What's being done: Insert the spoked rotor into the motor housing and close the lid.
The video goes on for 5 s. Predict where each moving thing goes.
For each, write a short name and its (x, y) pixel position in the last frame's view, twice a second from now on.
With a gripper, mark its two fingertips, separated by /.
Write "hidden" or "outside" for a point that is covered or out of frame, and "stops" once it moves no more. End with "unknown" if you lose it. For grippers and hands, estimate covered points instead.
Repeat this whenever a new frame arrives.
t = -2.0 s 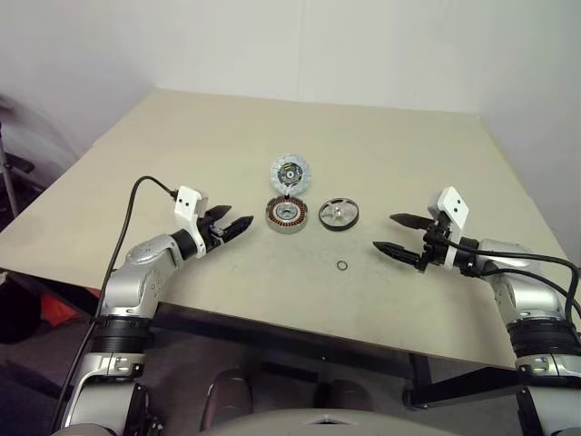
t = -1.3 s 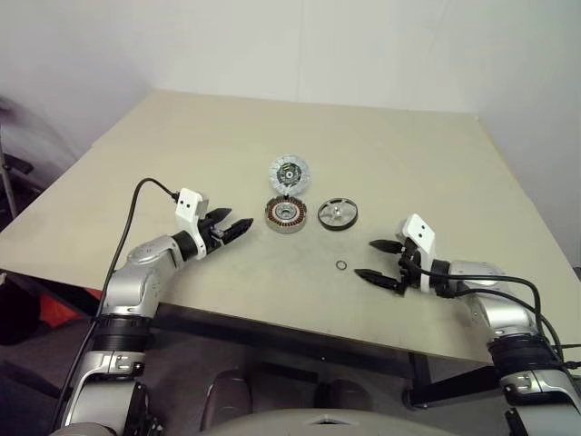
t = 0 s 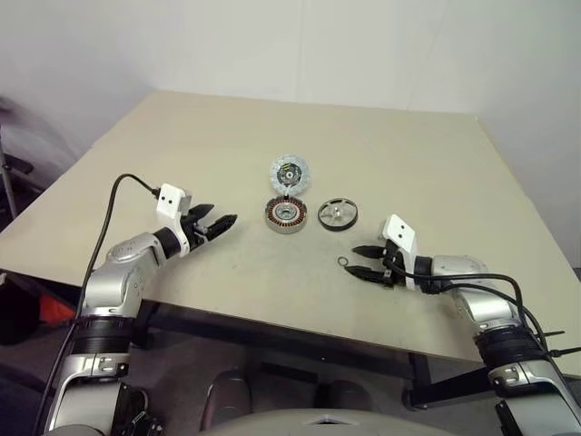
small metal ring washer: (342, 261) (342, 260) (337, 258) (337, 258) (335, 258) (333, 258) (324, 248) (287, 208) (273, 211) stops
left gripper: (214, 204)/(237, 215) (210, 202)/(233, 212) (206, 200)/(231, 210) (205, 201)/(230, 210) stops
right gripper: (351, 250)/(344, 268) (348, 252)/(343, 266) (343, 256)/(341, 263) (344, 257)/(343, 260) (340, 252)/(337, 263) (331, 250)/(328, 263) (321, 242)/(319, 251) (286, 202)/(283, 211) (271, 206)/(270, 213) (276, 208)/(274, 213) (276, 208)/(274, 214)

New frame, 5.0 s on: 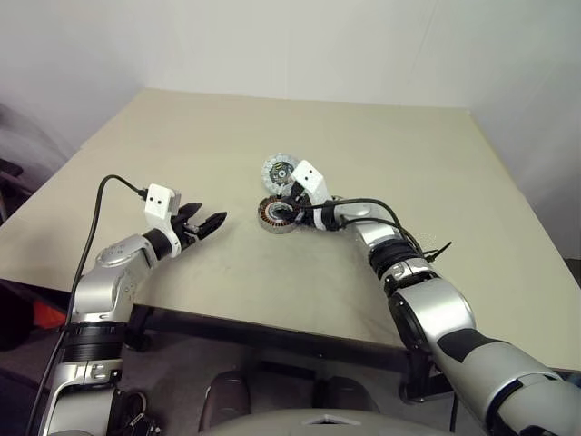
left gripper: (202, 203)/(227, 213) (202, 203)/(227, 213) (202, 203)/(227, 213) (202, 205)/(227, 214) (202, 206)/(227, 214) (203, 207)/(228, 215) (207, 208)/(232, 216) (211, 212)/(236, 219) stops
right gripper: (276, 208)/(274, 214) (278, 203)/(275, 209) (279, 202)/(276, 209) (283, 198)/(281, 206) (284, 191)/(281, 199) (288, 197)/(287, 204) (343, 185)/(344, 191) (374, 192)/(378, 198) (360, 206)/(363, 211) (365, 206)/(368, 212) (355, 195)/(362, 205)

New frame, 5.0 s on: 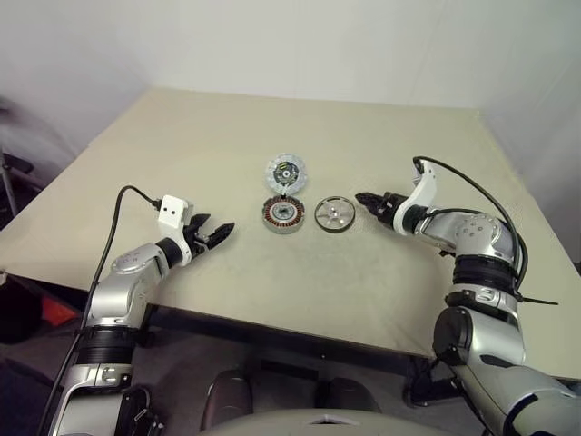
spoked rotor: (335, 214) (328, 214) (316, 205) (296, 198) (284, 200) (278, 204) (280, 205) (279, 204) stops
right gripper: (355, 195)/(362, 205) (330, 212)/(339, 220) (320, 202)/(326, 210) (301, 194)/(306, 203) (287, 197)/(293, 205) (281, 199)/(287, 207) (284, 195)/(292, 212) (294, 181)/(302, 199) (295, 172)/(303, 188) (282, 180)/(290, 191) (264, 196)/(271, 205)

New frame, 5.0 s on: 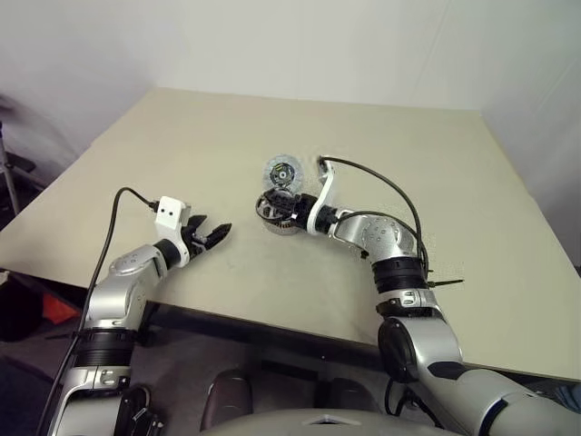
spoked rotor: (275, 205) (290, 200) (291, 198) (291, 198) (290, 198) (288, 198) (286, 198) (285, 199) (283, 203) (281, 207) (281, 208)
right gripper: (264, 196)/(271, 205) (280, 198)/(285, 205) (283, 192)/(290, 203) (299, 174)/(303, 182) (310, 184)/(316, 193) (304, 189)/(310, 197) (298, 194)/(304, 202) (295, 199)/(300, 206) (293, 202)/(299, 209) stops

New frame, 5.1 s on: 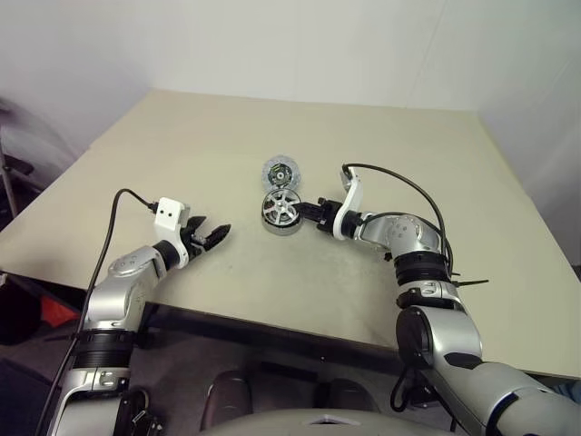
right gripper: (291, 205)/(298, 213) (292, 201)/(299, 209) (291, 187)/(298, 196) (272, 203)/(277, 211) (272, 207)/(276, 213) (284, 176)/(289, 183) (280, 188)/(284, 194) (289, 194)/(292, 204) (287, 203)/(287, 226) (288, 207)/(291, 238) (296, 205)/(300, 237)

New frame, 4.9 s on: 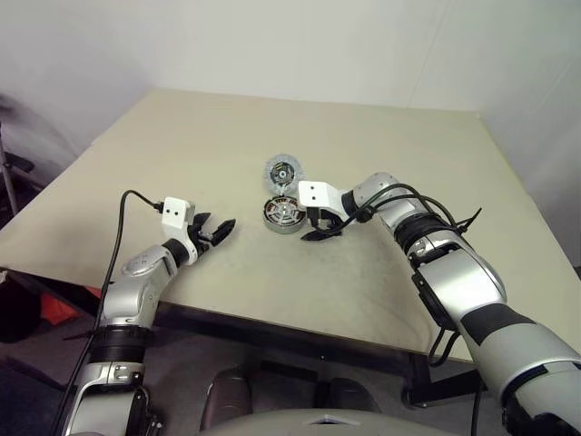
round motor lid with circuit board: (283, 174) (281, 174) (286, 174) (304, 173) (302, 174) (300, 175) (299, 175) (300, 177) (300, 177) (300, 177) (305, 177)
left gripper: (212, 213)/(236, 219) (206, 215)/(231, 220) (204, 215)/(229, 220) (202, 216)/(228, 220) (203, 219)/(228, 223) (203, 223)/(229, 226) stops
right gripper: (297, 205)/(300, 238) (293, 203)/(298, 234) (292, 203)/(298, 230) (291, 201)/(297, 224) (291, 200)/(296, 223) (291, 199)/(296, 223) (286, 197)/(291, 219) (275, 206)/(279, 230) (272, 207)/(276, 230) (273, 206)/(277, 229) (274, 205)/(280, 227)

